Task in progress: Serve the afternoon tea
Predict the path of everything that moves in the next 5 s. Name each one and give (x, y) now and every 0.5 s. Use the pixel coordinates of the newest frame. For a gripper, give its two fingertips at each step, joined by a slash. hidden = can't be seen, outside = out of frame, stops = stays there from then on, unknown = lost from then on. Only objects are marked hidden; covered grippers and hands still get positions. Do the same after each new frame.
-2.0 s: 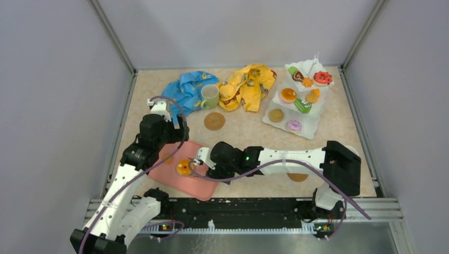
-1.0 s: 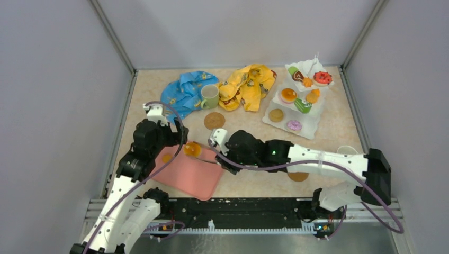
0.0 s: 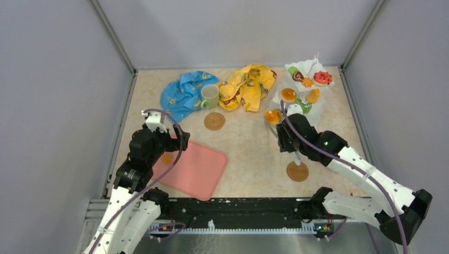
orange glazed donut: (273, 116) (281, 115) (288, 117) (298, 118) hidden hidden hidden (309, 119) stops
metal tongs: (286, 138) (291, 137) (295, 137) (302, 136) (311, 132) (311, 131) (311, 131) (311, 132) (312, 132) (312, 135) (308, 144)
robot's right gripper: (280, 142)/(289, 140) (287, 140)/(296, 139) (291, 140)/(299, 140) (297, 140)/(305, 141) (306, 134)/(315, 136) (307, 133)/(315, 135) (305, 132)/(314, 134) (306, 136)/(316, 138) (306, 136)/(316, 138) (307, 134)/(317, 136) (305, 143)/(315, 145)

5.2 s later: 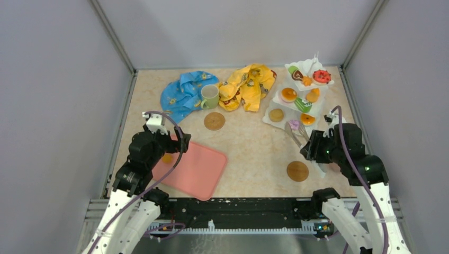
small orange cookie: (168, 159) (168, 159) (168, 159) (168, 159) (168, 159) (168, 158) (171, 153) (186, 145) (217, 132) (253, 117) (272, 115)
metal tongs: (306, 148) (287, 147) (251, 149) (213, 157) (201, 161) (193, 163) (197, 161) (211, 157) (238, 149) (267, 138) (282, 136)
robot's left gripper: (170, 132)/(190, 134) (165, 131)/(186, 131) (151, 109)/(174, 109) (142, 109)/(166, 109) (141, 111)/(166, 110) (142, 111)/(166, 110) (142, 111)/(166, 111) (149, 116)/(172, 116) (172, 125)/(191, 128) (182, 137)/(200, 141) (183, 136)/(201, 141)
robot's right gripper: (302, 150)/(311, 151) (288, 151)/(294, 150) (250, 156)/(256, 152) (206, 163)/(212, 155) (198, 170)/(202, 162) (193, 167)/(196, 161) (197, 167)/(200, 162) (208, 161)/(213, 155) (238, 151)/(244, 147) (268, 142)/(275, 140) (279, 140)/(286, 140)

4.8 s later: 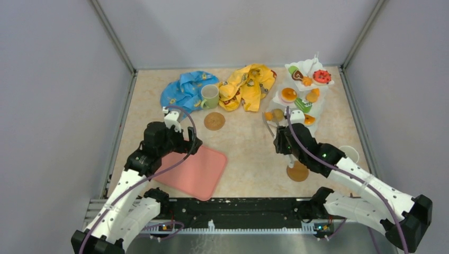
small orange cookie: (269, 116) (278, 112) (280, 108) hidden hidden hidden hidden hidden hidden hidden hidden
metal tongs: (280, 138) (285, 134) (284, 128) (284, 124) (284, 121) (284, 120) (285, 120) (285, 124) (279, 134) (262, 146) (239, 164)
robot's left gripper: (184, 138)/(201, 142) (182, 135)/(200, 140) (183, 135)/(201, 140) (183, 135)/(201, 140) (183, 135)/(201, 140) (184, 135)/(201, 140) (183, 135)/(201, 140) (183, 135)/(201, 140) (183, 135)/(201, 140) (181, 135)/(200, 139) (169, 134)/(189, 135)
robot's right gripper: (276, 141)/(283, 140) (281, 136)/(288, 136) (280, 129)/(286, 130) (279, 125)/(285, 126) (280, 122)/(286, 124) (280, 123)/(286, 125) (280, 122)/(287, 123) (280, 123)/(287, 124) (273, 136)/(280, 136) (260, 151)/(266, 150) (240, 170)/(244, 164)

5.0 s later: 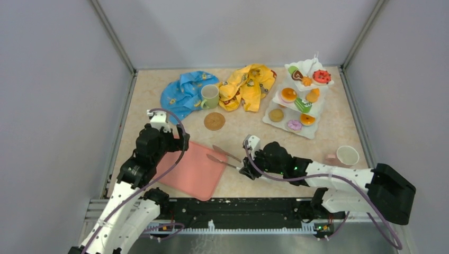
metal tongs: (238, 165) (238, 174) stops
round brown coaster: hidden (297, 171) (297, 171) (297, 171) (297, 171) (297, 171) (295, 170) (287, 161) (283, 154) stops
robot's left gripper: (168, 134)/(189, 135) (167, 134)/(188, 135) (168, 135)/(189, 135) (168, 134)/(189, 135) (171, 134)/(191, 136) (173, 133)/(193, 136) (173, 133)/(193, 136) (174, 134)/(194, 137) (185, 138)/(201, 140) (204, 127)/(213, 127) (207, 127)/(214, 127)
robot's right gripper: (240, 170)/(244, 164) (243, 183)/(246, 174) (242, 185)/(250, 168) (258, 147)/(275, 145) (284, 156)/(292, 160) (297, 166)/(297, 166) (292, 163)/(292, 163) (283, 154)/(283, 154) (277, 144)/(277, 144) (270, 137)/(280, 137) (268, 142)/(285, 137)

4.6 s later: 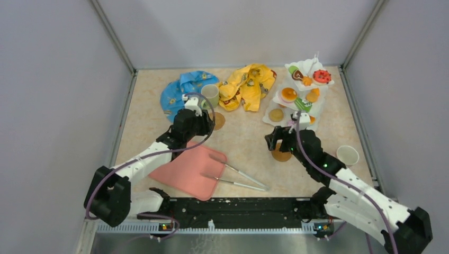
round brown coaster: (215, 121) (215, 121) (222, 125) (238, 133) (243, 136) stops
robot's left gripper: (205, 123)/(214, 123) (207, 127)/(214, 127) (220, 127)/(225, 128) (238, 139)/(243, 140) (247, 134)/(255, 136) (227, 100)/(247, 105) (197, 92)/(213, 95) (200, 86)/(208, 86) (199, 91)/(207, 92) (202, 92)/(204, 92) (204, 94)/(204, 94)
robot's right gripper: (266, 136)/(283, 134) (269, 144)/(287, 138) (270, 148)/(287, 141) (272, 147)/(289, 140) stops

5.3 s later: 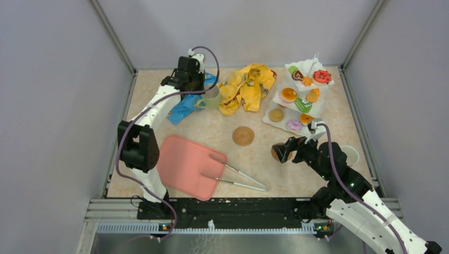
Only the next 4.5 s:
green mug: (211, 98) (224, 106) (241, 123) (242, 126) (242, 127) stops
robot's left gripper: (203, 90)/(203, 90) (217, 98)/(217, 98) (239, 115)/(239, 115) (238, 117)/(238, 117) (238, 119)/(238, 119) (238, 121)/(238, 121) (237, 118)/(242, 121) (231, 104)/(248, 113) (216, 119)/(233, 128) (201, 139)/(217, 151)
robot's right gripper: (274, 145)/(291, 140) (274, 144)/(292, 140) (279, 141)/(298, 139) (280, 141)/(298, 139) (280, 141)/(298, 139) (280, 141)/(297, 139) (279, 142)/(297, 139) (280, 141)/(299, 142) (293, 136)/(313, 148) (321, 134)/(338, 152)

